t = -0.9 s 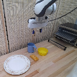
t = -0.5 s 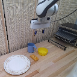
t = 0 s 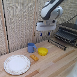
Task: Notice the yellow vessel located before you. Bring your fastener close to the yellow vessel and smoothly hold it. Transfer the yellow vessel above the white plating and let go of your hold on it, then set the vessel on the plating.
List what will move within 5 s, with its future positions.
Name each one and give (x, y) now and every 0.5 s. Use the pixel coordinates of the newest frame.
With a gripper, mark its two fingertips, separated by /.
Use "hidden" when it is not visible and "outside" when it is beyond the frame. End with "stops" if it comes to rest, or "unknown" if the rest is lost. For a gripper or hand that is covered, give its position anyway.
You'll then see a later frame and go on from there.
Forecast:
yellow bowl: (43, 51) (43, 51) (43, 51) (43, 51) (43, 51) (43, 51) (44, 50) (44, 43) (41, 38) (36, 34) (31, 30)
gripper: (48, 35)/(42, 35) (52, 39)/(45, 39) (53, 44)/(47, 45) (52, 49)/(46, 50) (52, 51)/(46, 52) (51, 51)/(47, 52) (48, 50)/(48, 50) (49, 43)/(48, 43) (48, 36)/(48, 36) (43, 31)/(43, 31) (36, 31)/(36, 31)

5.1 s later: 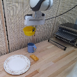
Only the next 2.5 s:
yellow bowl: (29, 31) (22, 36) (18, 47) (18, 52) (18, 57) (18, 62)
gripper: (34, 31)/(34, 31) (28, 35)/(28, 36) (25, 45)/(24, 45) (24, 53)/(24, 53) (24, 60)/(24, 60) (23, 61)/(23, 61)

